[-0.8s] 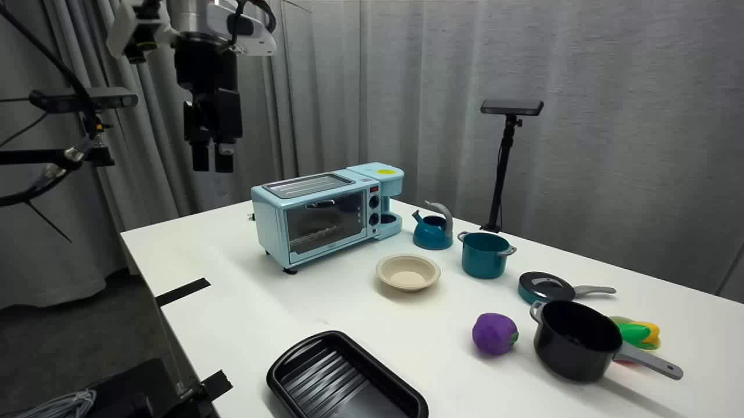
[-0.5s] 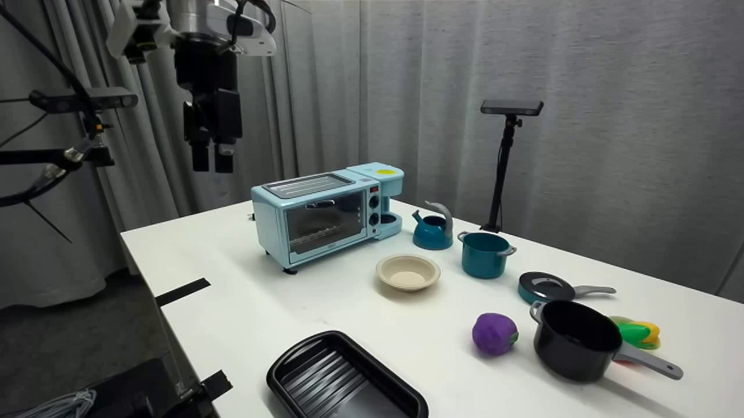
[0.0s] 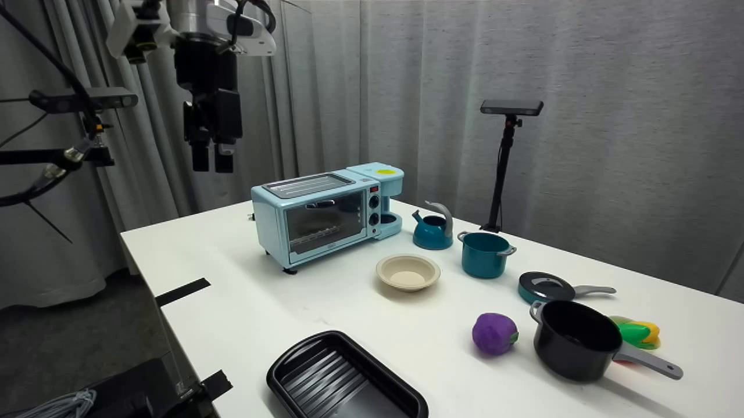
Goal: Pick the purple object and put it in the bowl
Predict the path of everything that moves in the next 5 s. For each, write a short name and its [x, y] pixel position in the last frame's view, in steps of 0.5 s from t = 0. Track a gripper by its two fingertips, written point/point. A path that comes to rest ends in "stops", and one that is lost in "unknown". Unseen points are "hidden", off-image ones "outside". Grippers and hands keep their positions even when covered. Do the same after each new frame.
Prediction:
gripper: [226, 171]/[204, 170] [226, 171]/[204, 170] [226, 171]/[204, 170] [247, 174]/[223, 171] [313, 194]/[283, 180] [327, 207]/[302, 192] [331, 205]/[307, 191] [375, 220]/[346, 208] [444, 249]/[413, 234] [478, 287]/[449, 269] [510, 328]/[481, 307]

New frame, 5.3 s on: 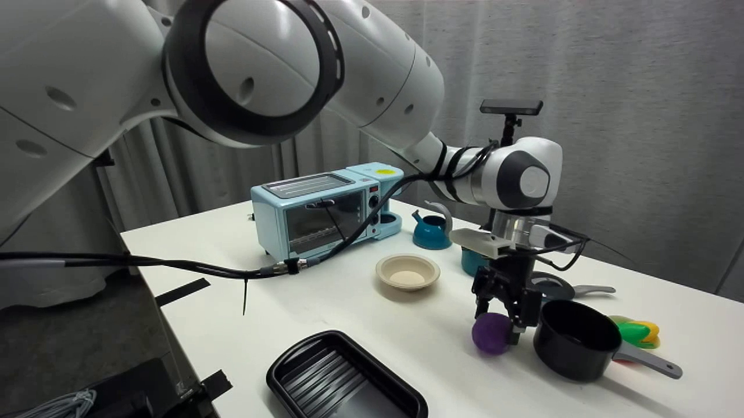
purple toy eggplant: [495, 333] [491, 322] [474, 253] [431, 210] [402, 222] [405, 247] [408, 255] [411, 263] [414, 269] stops
gripper: [511, 344]/[482, 321] [496, 341]/[483, 329] [483, 262]/[476, 258] [428, 213]/[422, 210] [405, 231]/[399, 227] [410, 258]/[405, 255] [422, 266]/[412, 259] [424, 251]/[402, 237] stops

